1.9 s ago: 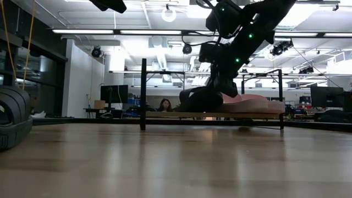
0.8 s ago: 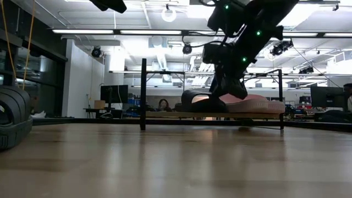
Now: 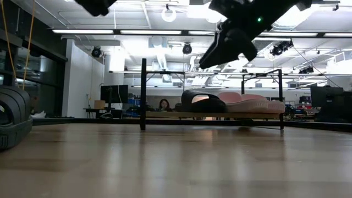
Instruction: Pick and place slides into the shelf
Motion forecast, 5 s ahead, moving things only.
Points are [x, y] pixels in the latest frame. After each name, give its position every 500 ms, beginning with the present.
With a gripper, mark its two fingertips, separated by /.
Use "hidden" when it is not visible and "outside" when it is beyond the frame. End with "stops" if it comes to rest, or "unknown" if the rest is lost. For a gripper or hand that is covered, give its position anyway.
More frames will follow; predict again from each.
robot's left gripper: [107, 0]/outside [51, 46]/[36, 40] [41, 58]/[30, 53] [58, 56]/[51, 51] [85, 23]/[81, 14] [53, 39]/[47, 27] [28, 64]/[22, 51] outside outside outside outside
robot's right gripper: [201, 68]/[201, 64] [201, 57]/[199, 54] [201, 56]/[199, 53] [201, 56]/[199, 53] [201, 56]/[199, 53] [202, 58]/[200, 55] stops

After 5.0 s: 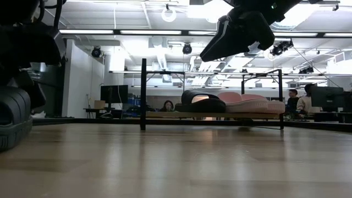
black slide sandal: [9, 118] [13, 101] [17, 83] [24, 57] [50, 30] [69, 20] [81, 17] [87, 16] [90, 16] [93, 16] [97, 15]
robot's left gripper: outside outside outside [0, 0]/outside outside outside outside outside outside outside outside
robot's right gripper: [203, 60]/[202, 57] [204, 60]/[202, 57] [204, 48]/[200, 44] [205, 26]/[200, 20] [209, 5]/outside outside outside outside outside outside outside

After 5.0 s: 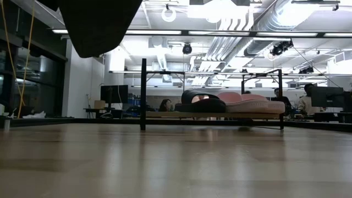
black slide sandal: [97, 15] [96, 15] [98, 17] [104, 22] [114, 26] [132, 23] [148, 22] [154, 28] [161, 34] [165, 44] [165, 58]
robot's left gripper: outside outside outside outside [124, 13]/outside [123, 22]/[117, 5] [114, 15]/outside [113, 18]/[107, 2] [112, 30]/[108, 18] stops
robot's right gripper: outside outside outside outside outside outside outside outside outside [171, 22]/[171, 22] [172, 33]/[172, 32]

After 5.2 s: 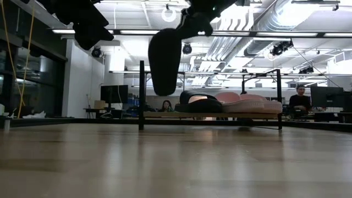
black slide sandal: [164, 62] [159, 75] [159, 86] [165, 96] [165, 96] [166, 97] [166, 100] [165, 102] stops
robot's left gripper: [112, 31]/[108, 19] [112, 31]/[108, 19] [112, 31]/[108, 19] [112, 31]/[108, 19] [113, 31]/[108, 19] [113, 31]/[109, 19] [113, 31]/[108, 19] [113, 31]/[109, 20] [116, 32]/[113, 22] [123, 19]/[119, 8] outside
robot's right gripper: [171, 40]/[170, 39] [164, 55]/[164, 54] [163, 70]/[162, 69] [174, 93]/[174, 93] [171, 91]/[171, 91] [173, 93]/[172, 92] [174, 92]/[171, 91] [171, 90]/[168, 90] [169, 59]/[168, 61] outside outside

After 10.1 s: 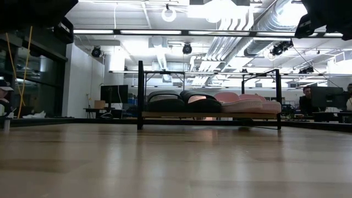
robot's left gripper: outside [80, 7]/[80, 7] [81, 28]/[81, 28] [81, 29]/[81, 29] stops
robot's right gripper: outside [299, 1]/[299, 1] [298, 33]/[298, 33] [298, 37]/[298, 37] stops

